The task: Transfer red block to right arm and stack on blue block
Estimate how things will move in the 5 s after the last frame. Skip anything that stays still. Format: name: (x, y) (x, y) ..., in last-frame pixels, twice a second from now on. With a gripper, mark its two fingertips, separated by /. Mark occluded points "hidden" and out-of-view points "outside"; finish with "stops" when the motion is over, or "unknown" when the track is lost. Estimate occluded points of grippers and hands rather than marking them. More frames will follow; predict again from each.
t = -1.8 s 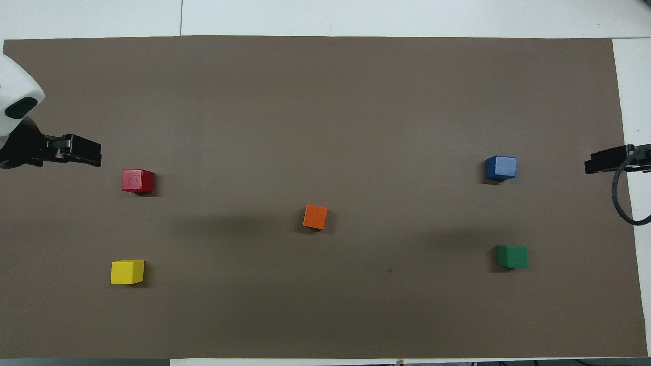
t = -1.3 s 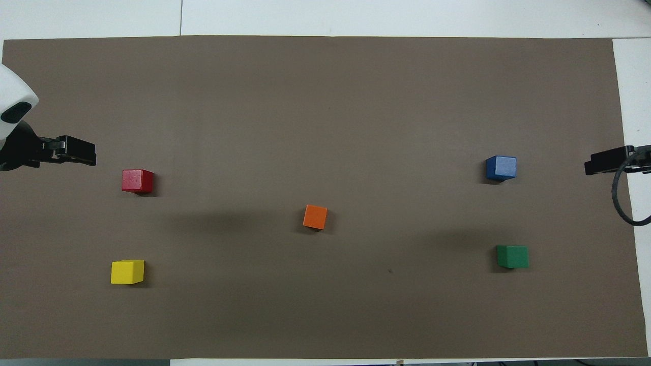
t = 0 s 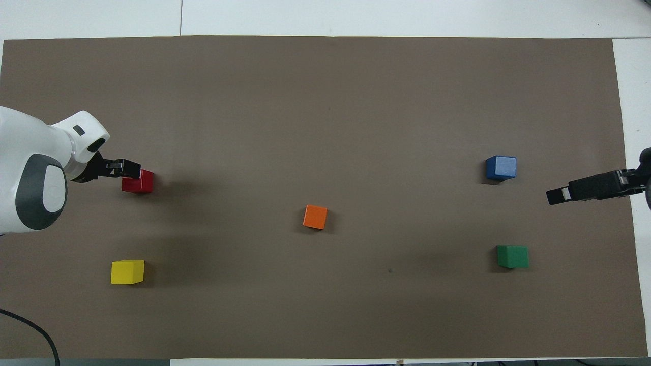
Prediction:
red block: (138, 181) (138, 181) (138, 181) (139, 180) (145, 171) (153, 156) (194, 128) (250, 113) (340, 147) (361, 178) (362, 203)
robot's left gripper: (135, 173)/(97, 174) (150, 174)/(114, 176) (153, 175)/(117, 176) (153, 178)/(128, 179) (154, 162)/(135, 170) (162, 145)/(150, 168) (206, 113)/(209, 142) (256, 91)/(268, 116) (334, 133)/(344, 160) (364, 163)/(373, 193) (363, 186)/(373, 216)
robot's right gripper: (578, 195)/(549, 198) (547, 209)/(539, 208) (527, 210)/(542, 198) (498, 200)/(527, 185) (467, 174)/(503, 157) (438, 165)/(476, 144) (403, 178)/(437, 159) (390, 180)/(421, 164) (380, 184)/(411, 168) (370, 187)/(399, 173) (359, 189)/(385, 176)

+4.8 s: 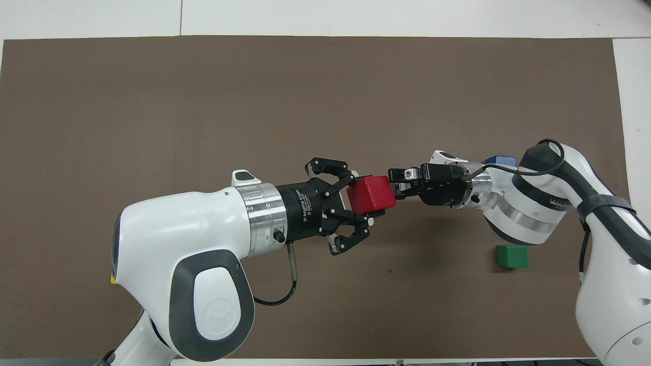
red block: (371, 195) (352, 211) (352, 211) (353, 194) (361, 188) (370, 187) (375, 188) (376, 189) (376, 188) (377, 186) (379, 182)
robot's left gripper: (371, 179)/(381, 209) (352, 195)/(360, 225) (353, 193)/(361, 223) (353, 178)/(362, 207) (355, 168)/(365, 196) (370, 167)/(379, 195) (376, 172)/(385, 200) (376, 173)/(385, 201) (368, 164)/(384, 212) (360, 172)/(375, 219) (320, 170)/(338, 217)
robot's right gripper: (361, 188)/(388, 175) (359, 188)/(385, 175) (359, 187)/(385, 175) (357, 188)/(383, 176) (357, 188)/(383, 176) (357, 188)/(382, 175) (356, 185)/(374, 176) (357, 185)/(371, 177) (357, 181)/(370, 174) (358, 180)/(372, 172) (360, 176)/(372, 168)

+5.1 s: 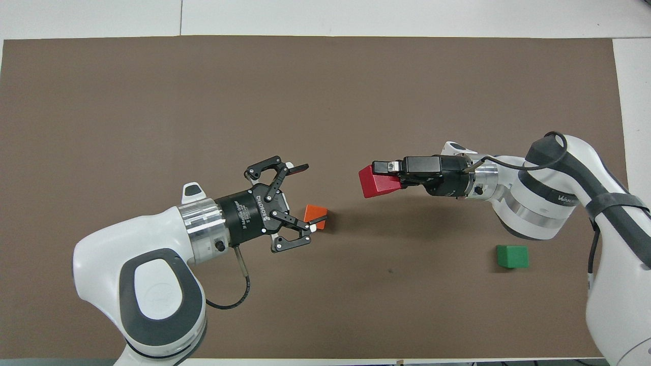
red block: (379, 181) (420, 169) (486, 167) (544, 164) (544, 158) (532, 161) (521, 166) (523, 166) (517, 167) stops
robot's left gripper: (307, 166)/(325, 213) (231, 147)/(245, 193) (152, 125)/(154, 173) (103, 132)/(80, 173) (87, 163)/(42, 185) (95, 168)/(44, 178) (109, 183)/(58, 188) (120, 202)/(70, 206) (110, 199)/(62, 203) (110, 191)/(60, 195) (107, 181)/(57, 185)
robot's right gripper: (362, 175)/(372, 167) (398, 163)/(401, 152) (484, 165)/(470, 157) (547, 157)/(521, 155) (555, 147)/(528, 146) (536, 155)/(511, 153) (528, 159)/(504, 156) (531, 159)/(508, 156) (524, 159)/(501, 155) stops

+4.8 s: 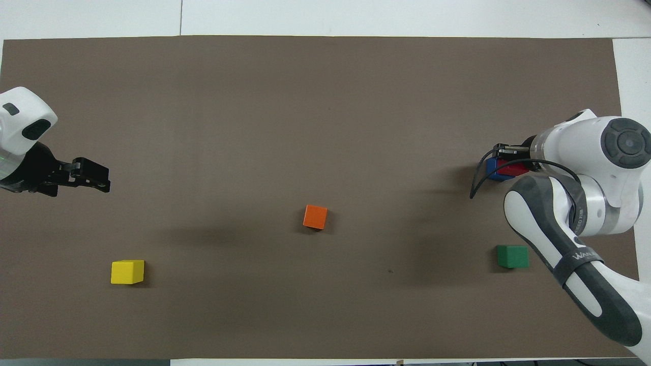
robot's right gripper: (521, 158)/(499, 155) (520, 160)/(498, 157) (521, 160)/(499, 157) (531, 163)/(493, 158) (543, 154)/(503, 147) (571, 159)/(524, 151) (594, 170)/(543, 164) (602, 170)/(550, 164) (612, 169)/(559, 162) (620, 170)/(567, 162) (623, 170)/(570, 161)

